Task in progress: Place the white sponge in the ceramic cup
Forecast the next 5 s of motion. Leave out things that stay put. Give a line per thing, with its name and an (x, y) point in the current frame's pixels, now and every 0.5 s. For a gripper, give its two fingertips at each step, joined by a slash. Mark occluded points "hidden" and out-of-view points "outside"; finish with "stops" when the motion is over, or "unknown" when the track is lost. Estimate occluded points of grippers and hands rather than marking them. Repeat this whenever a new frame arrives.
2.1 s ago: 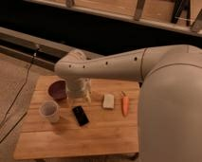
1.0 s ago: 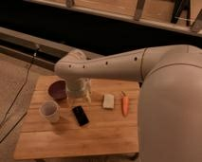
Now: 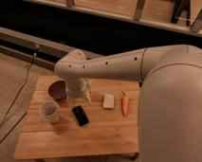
robot's right gripper: (70, 107)/(90, 105) (82, 104)/(102, 103) (98, 101)/(116, 101) (103, 98)/(120, 97) (105, 98)/(121, 97) (103, 97)/(118, 96) (102, 97)/(116, 96) (100, 98)/(115, 98) (100, 99)/(115, 99) stops

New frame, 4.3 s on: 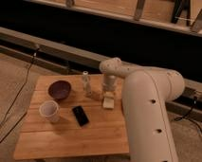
white sponge: (108, 101) (108, 102) (108, 102) (108, 102) (108, 103) (108, 103) (108, 103) (108, 103) (109, 104) (110, 106) (118, 106)
robot's right gripper: (100, 99)/(115, 99) (101, 100)/(115, 100) (102, 101)/(114, 100) (107, 101)/(109, 101) (107, 101)/(109, 101) (107, 101)/(109, 101) (107, 101)/(109, 101) (107, 101)/(108, 101) (107, 102)/(108, 102) (111, 103)/(112, 104) (118, 104)/(119, 104)

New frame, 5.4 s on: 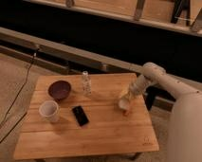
white sponge: (124, 104) (131, 98) (135, 94) (139, 89) (141, 87) (142, 85) (140, 84) (138, 83) (133, 85) (125, 87) (114, 91)
robot's right gripper: (124, 101)/(125, 101) (130, 95)/(131, 95) (135, 91)/(136, 91) (139, 86)/(140, 87) (142, 82)/(143, 83) (142, 82)/(143, 82) (142, 82)/(143, 83) (138, 81)/(139, 82) (131, 82)/(132, 82) (122, 85)/(123, 85) (110, 88)/(111, 89)

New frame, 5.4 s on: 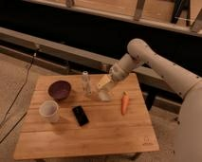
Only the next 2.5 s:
white sponge: (105, 94) (93, 96) (84, 99) (74, 103) (65, 106) (60, 108)
robot's right gripper: (100, 92)/(101, 92) (90, 94)/(91, 94) (78, 94)/(79, 94) (68, 99)/(69, 99) (62, 103)/(63, 103) (55, 106)/(56, 106)

